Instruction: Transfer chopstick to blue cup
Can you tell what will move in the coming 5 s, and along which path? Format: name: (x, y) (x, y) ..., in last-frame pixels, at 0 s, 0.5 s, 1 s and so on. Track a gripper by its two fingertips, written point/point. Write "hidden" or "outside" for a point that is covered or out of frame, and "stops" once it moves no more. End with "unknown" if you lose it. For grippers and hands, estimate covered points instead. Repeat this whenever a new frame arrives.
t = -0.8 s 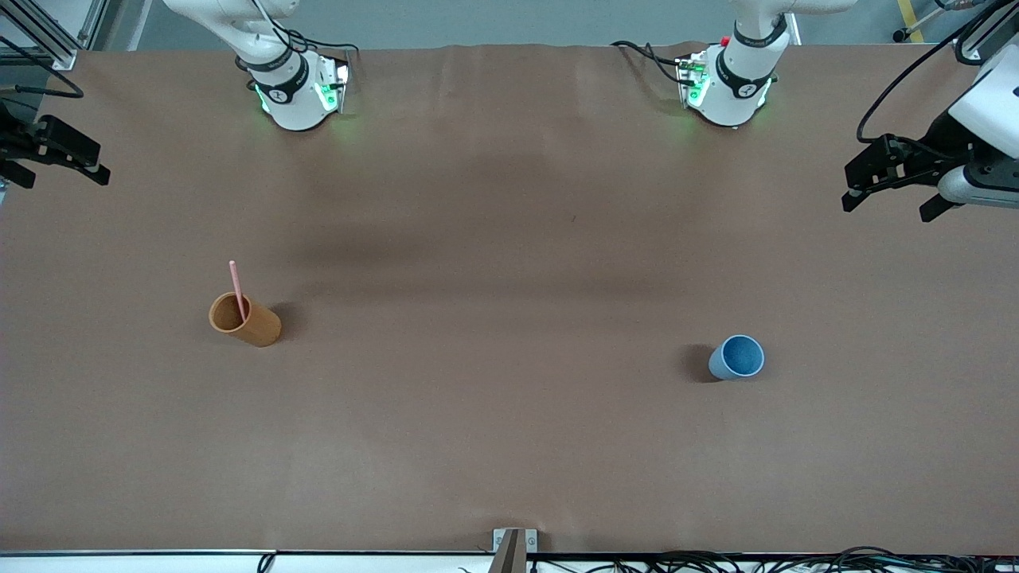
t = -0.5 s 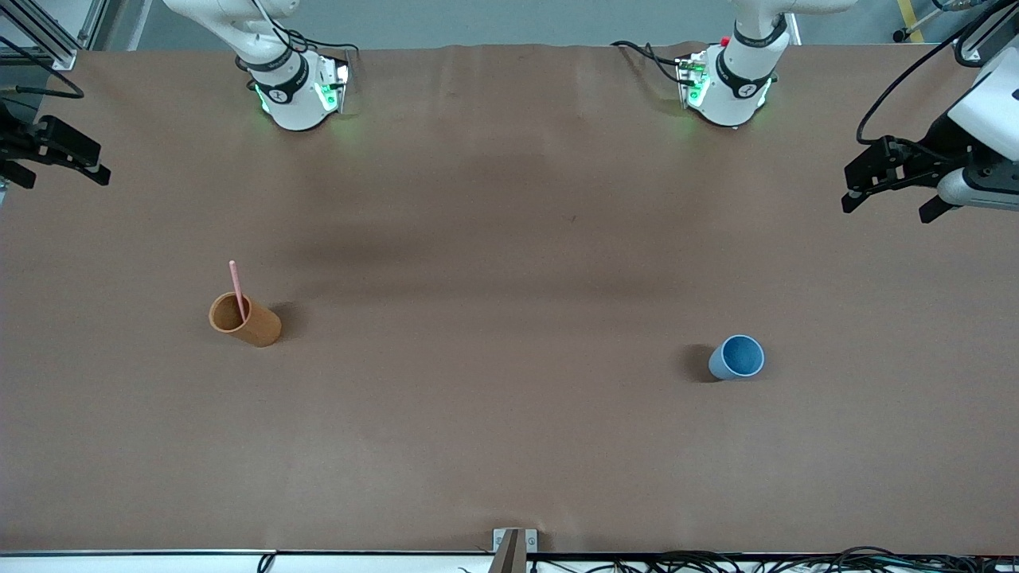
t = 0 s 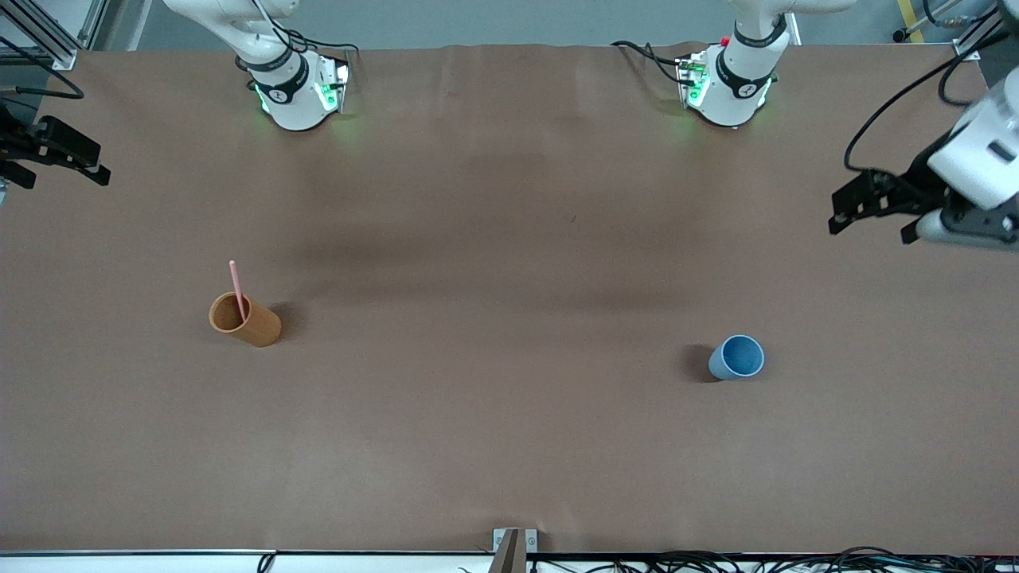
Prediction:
pink chopstick: (240, 299) (240, 299) (240, 299) (240, 299) (240, 299) (240, 299) (243, 299) (237, 300) (203, 277) (290, 265) (403, 256)
blue cup: (737, 358) (737, 358) (736, 358) (734, 358) (730, 358) (692, 348) (574, 306) (545, 297) stops
robot's left gripper: (833, 231)/(899, 240) (774, 338)/(827, 342) (743, 363)/(790, 368) (739, 366)/(774, 370) (750, 368)/(752, 369) (705, 349)/(707, 349) (575, 294)/(577, 293) (558, 295)/(560, 294) (549, 297)/(572, 292) (645, 292)/(698, 285) (747, 251)/(811, 257)
robot's right gripper: (37, 181)/(106, 179) (33, 192)/(102, 190) (96, 237)/(152, 236) (176, 254)/(218, 251) (211, 259)/(237, 257) (230, 268)/(247, 267) (232, 269)/(241, 269) (220, 274)/(225, 274) (177, 246)/(182, 246) (187, 210)/(193, 210) (377, 180)/(383, 181)

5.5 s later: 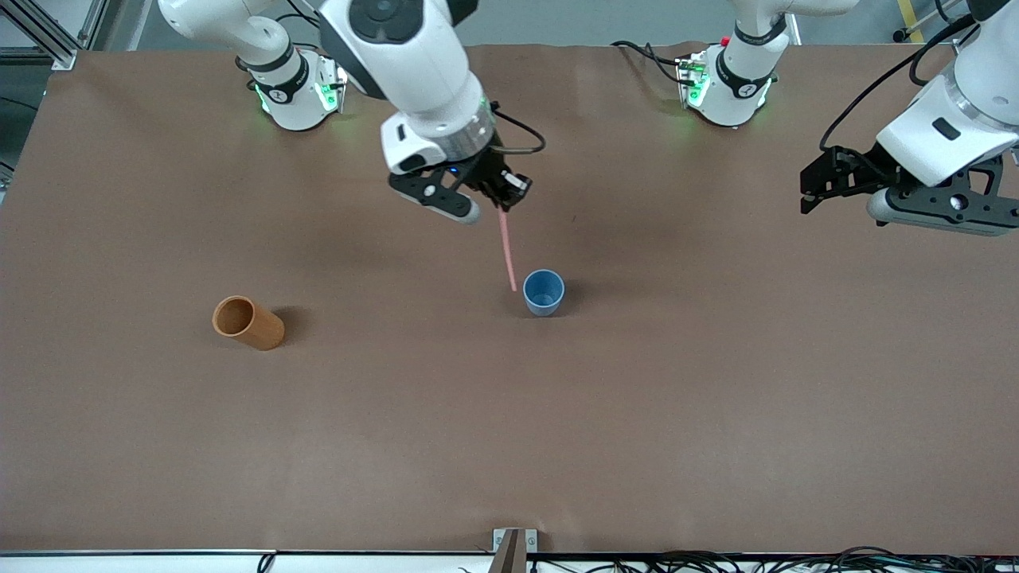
pink chopstick: (508, 248) (529, 248) (550, 248) (550, 253) (544, 259) stops
robot's left gripper: (805, 209)/(875, 220) (818, 207)/(889, 218) (824, 200)/(894, 210) stops
robot's right gripper: (501, 203)/(506, 206) (541, 196)/(546, 197) (551, 205)/(556, 207) (536, 207)/(559, 216) (423, 208)/(458, 222) (253, 211)/(305, 227) (164, 217)/(213, 225) (55, 208)/(117, 215) (12, 174)/(83, 180) (39, 171)/(109, 171) (46, 187)/(113, 187)

